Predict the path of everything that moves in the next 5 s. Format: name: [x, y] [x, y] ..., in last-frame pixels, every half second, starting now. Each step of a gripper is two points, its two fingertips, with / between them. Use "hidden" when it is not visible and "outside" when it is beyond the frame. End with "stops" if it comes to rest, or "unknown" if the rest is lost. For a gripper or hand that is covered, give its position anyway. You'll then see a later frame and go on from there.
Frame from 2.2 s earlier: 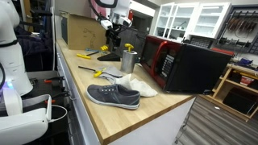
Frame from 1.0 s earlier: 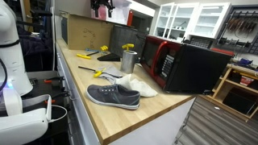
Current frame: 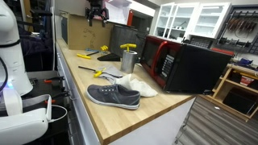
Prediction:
gripper: [104, 27]/[92, 26] [115, 24]/[103, 24] [127, 31]/[116, 31] [126, 33]/[115, 33] [129, 36]/[118, 36] [130, 34]/[118, 34] [129, 35]/[118, 35] [131, 39]/[119, 39] [129, 41]/[118, 38] [134, 42]/[123, 39] [134, 47]/[124, 43]

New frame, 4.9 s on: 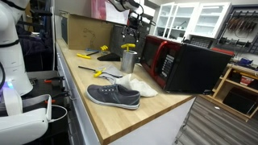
yellow T-handle hex key: [128, 54] [128, 54] [128, 54] [128, 54] [128, 53] [129, 52] [130, 45] [130, 34] [129, 28] [128, 33] [125, 39]
gripper: [134, 45]/[124, 42] [134, 48]/[124, 45] [133, 46]/[126, 43] [132, 47]/[126, 44] [130, 48]/[126, 46] [130, 47]/[127, 46] [132, 36]/[129, 36] [130, 26]/[127, 25] [130, 19]/[127, 18] [130, 26]/[128, 25] [126, 32]/[124, 31]

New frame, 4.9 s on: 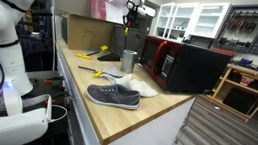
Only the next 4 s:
yellow T-handle hex key: [125, 39] [121, 41] [117, 43] [117, 43] [118, 44] [118, 45] [118, 47] stops
gripper: [127, 32]/[125, 31] [121, 34]/[119, 33] [119, 36]/[117, 35] [118, 36]/[116, 35] [120, 37]/[117, 36] [120, 38]/[118, 37] [122, 40]/[117, 37] [125, 38]/[116, 33] [128, 26]/[118, 22]

